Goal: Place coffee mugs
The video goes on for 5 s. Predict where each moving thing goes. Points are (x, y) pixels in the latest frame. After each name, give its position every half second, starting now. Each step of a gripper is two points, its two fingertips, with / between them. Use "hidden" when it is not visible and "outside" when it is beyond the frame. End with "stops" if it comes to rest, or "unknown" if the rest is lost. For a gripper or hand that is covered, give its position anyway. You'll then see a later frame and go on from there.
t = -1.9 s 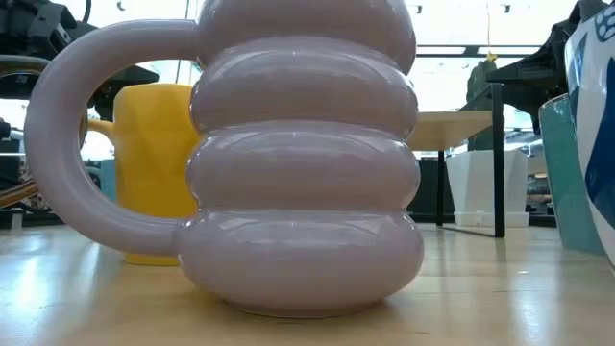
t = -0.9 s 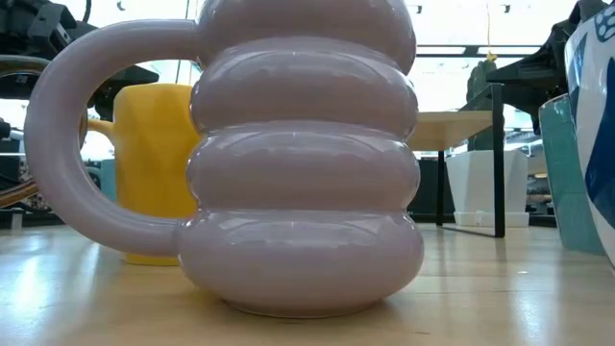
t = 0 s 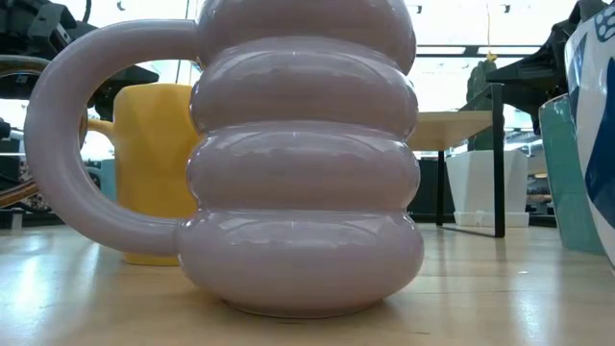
green mug with white handle: (603, 171) (603, 171) (603, 171) (603, 171) (603, 171) (603, 171) (603, 171) (603, 171) (589, 172) (583, 173) (584, 172)
left gripper: (159, 76)/(154, 80) (165, 75)/(159, 66) (169, 74)/(164, 61) (169, 69)/(164, 61) (168, 63)/(163, 59) (167, 59)/(162, 57) (166, 68)/(161, 66) stops
right gripper: (484, 75)/(487, 80) (483, 56)/(484, 67) (484, 41)/(483, 54) (484, 40)/(485, 47) (500, 48)/(511, 47) (544, 58)/(571, 51) (610, 82)/(613, 72) outside outside outside outside

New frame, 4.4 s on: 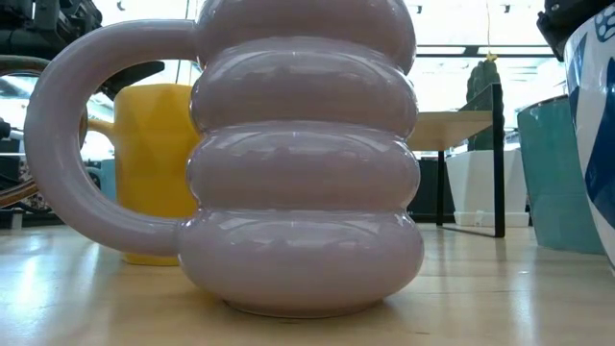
green mug with white handle: (582, 173) (584, 172) (583, 171) (571, 169) (536, 150) (512, 142) (526, 154) (534, 157) (526, 152) (482, 116) (429, 73)
right gripper: outside outside outside outside outside (558, 98)/(566, 93) (579, 116)/(586, 111) (592, 123)/(600, 118) (586, 116)/(594, 111) (537, 87)/(544, 85) (477, 53)/(484, 54)

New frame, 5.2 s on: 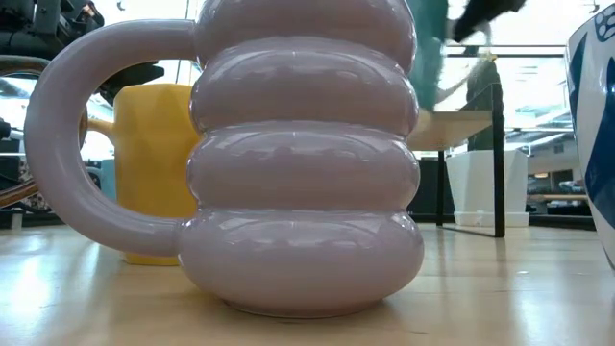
green mug with white handle: (408, 56) (383, 44) (379, 64) (379, 69) (378, 68) (378, 60) (375, 53) (371, 53) (365, 58) stops
left gripper: (164, 71)/(159, 62) (164, 72)/(159, 62) (164, 72)/(159, 62) (164, 73)/(159, 62) (165, 72)/(160, 63) (170, 69)/(165, 66) (226, 19)/(221, 12) (264, 38)/(259, 27) (310, 42)/(307, 27) (323, 46)/(323, 29) (329, 46)/(329, 29)
right gripper: (454, 39)/(460, 41) (427, 34)/(433, 37) (420, 60)/(427, 63) (419, 76)/(427, 77) (422, 82)/(430, 81) (421, 74)/(430, 73) (417, 70)/(424, 69) (412, 62)/(417, 61) (402, 73)/(407, 74) stops

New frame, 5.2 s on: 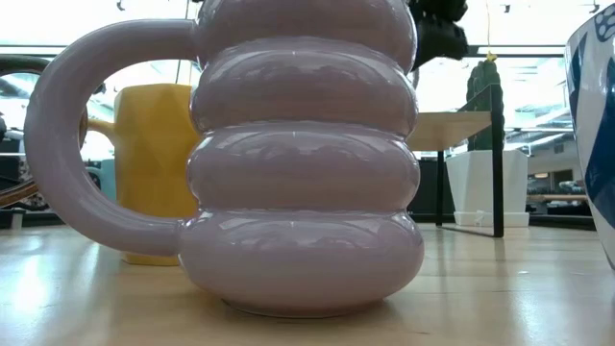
left gripper: (332, 46)/(332, 29) (332, 46)/(332, 29) (326, 48)/(326, 33) (316, 53)/(316, 41) (311, 57)/(311, 46) (310, 60)/(310, 50) (308, 62)/(308, 55) (307, 62)/(307, 56) (307, 62)/(307, 56) (310, 62)/(310, 56) (326, 63)/(326, 56)
right gripper: (407, 70)/(412, 70) (417, 53)/(421, 64) (406, 57)/(413, 73) (394, 65)/(405, 79) (392, 66)/(403, 79) (393, 66)/(405, 79) (394, 67)/(406, 80) (402, 69)/(411, 79) (408, 70)/(414, 77) (401, 69)/(408, 75) (409, 77)/(416, 86)

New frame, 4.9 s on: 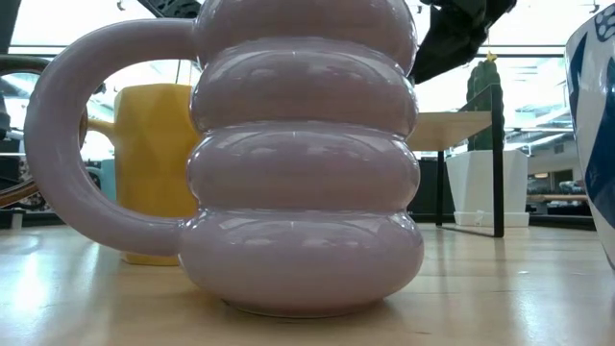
left gripper: (322, 62)/(322, 56) (340, 64)/(342, 57) (359, 65)/(363, 59) (372, 65)/(377, 60) (376, 65)/(381, 60) (380, 65)/(384, 60) (382, 65)/(387, 60) (378, 65)/(390, 60) (369, 62)/(390, 57) (354, 50)/(375, 45) (311, 37)/(334, 32)
right gripper: (406, 76)/(414, 85) (418, 83)/(425, 90) (429, 89)/(435, 96) (439, 92)/(445, 99) (447, 89)/(456, 97) (450, 86)/(460, 95) (442, 85)/(454, 94) (440, 91)/(454, 97) (446, 85)/(459, 91) (450, 65)/(462, 76) (443, 47)/(453, 61)

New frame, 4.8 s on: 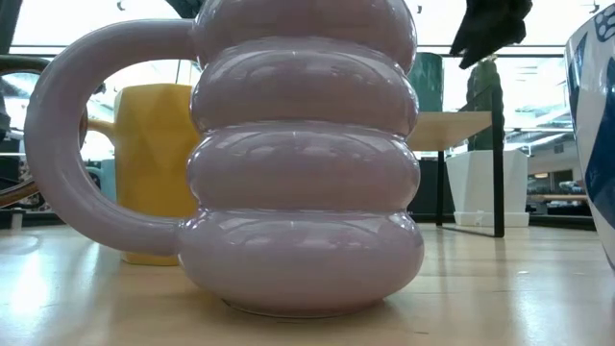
light blue mug: (129, 194) (129, 194) (129, 194) (129, 194) (129, 194) (125, 191) (122, 188) (118, 185) (153, 112) (194, 58) hidden
left gripper: (336, 38)/(358, 34) (274, 34)/(298, 29) (178, 43)/(207, 40) (119, 92)/(132, 92) (114, 125)/(139, 119) (113, 142)/(133, 138) (112, 160)/(127, 157) (111, 177)/(120, 176) (148, 99)/(157, 96) (186, 43)/(195, 40) outside
right gripper: (450, 54)/(461, 68) (432, 37)/(441, 50) (398, 29)/(405, 43) (384, 55)/(393, 67) (360, 62)/(368, 74) (360, 65)/(367, 76) (359, 67)/(367, 78) (358, 69)/(366, 80) (357, 64)/(365, 75) (353, 48)/(360, 59) (343, 29)/(351, 40)

